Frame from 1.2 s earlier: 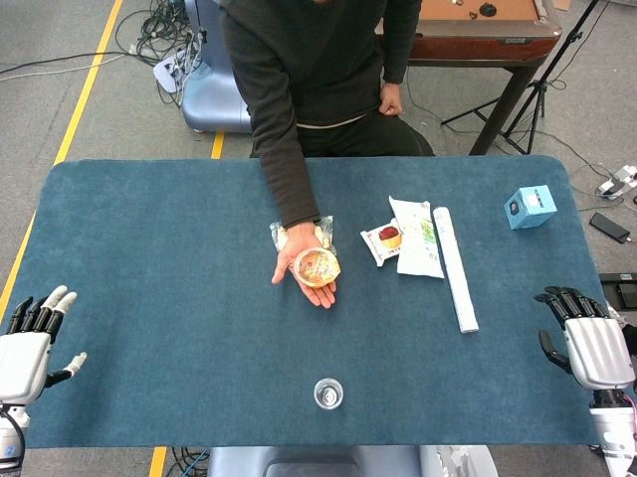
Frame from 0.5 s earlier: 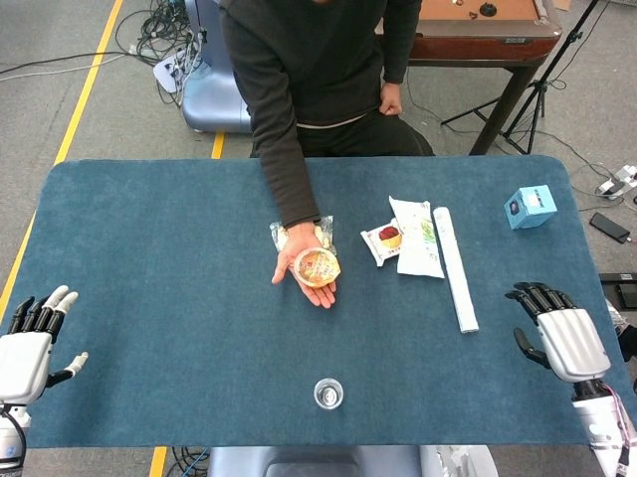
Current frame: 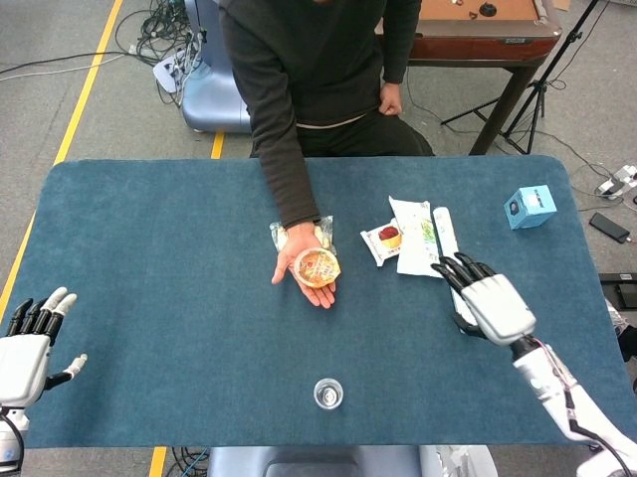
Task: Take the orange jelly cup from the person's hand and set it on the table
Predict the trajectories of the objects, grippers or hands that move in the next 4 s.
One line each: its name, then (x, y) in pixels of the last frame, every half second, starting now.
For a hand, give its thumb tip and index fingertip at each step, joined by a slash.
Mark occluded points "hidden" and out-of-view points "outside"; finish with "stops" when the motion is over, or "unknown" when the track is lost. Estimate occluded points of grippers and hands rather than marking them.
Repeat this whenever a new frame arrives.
orange jelly cup: (317, 267) (317, 267) (316, 268) (315, 268) (317, 265) (354, 267) (375, 272) (371, 274) (367, 275)
left robot hand: (85, 357)/(75, 295) (83, 359)/(73, 298) (78, 362)/(66, 301) (73, 364)/(61, 303) (74, 363)/(61, 302) (80, 363)/(69, 302) stops
right robot hand: (455, 316)/(432, 265) (385, 301)/(356, 252) (343, 294)/(308, 249) (327, 292)/(294, 249) (327, 287)/(298, 247) (363, 288)/(337, 248) (385, 290)/(361, 251) (403, 289)/(380, 247) (473, 295)/(458, 245)

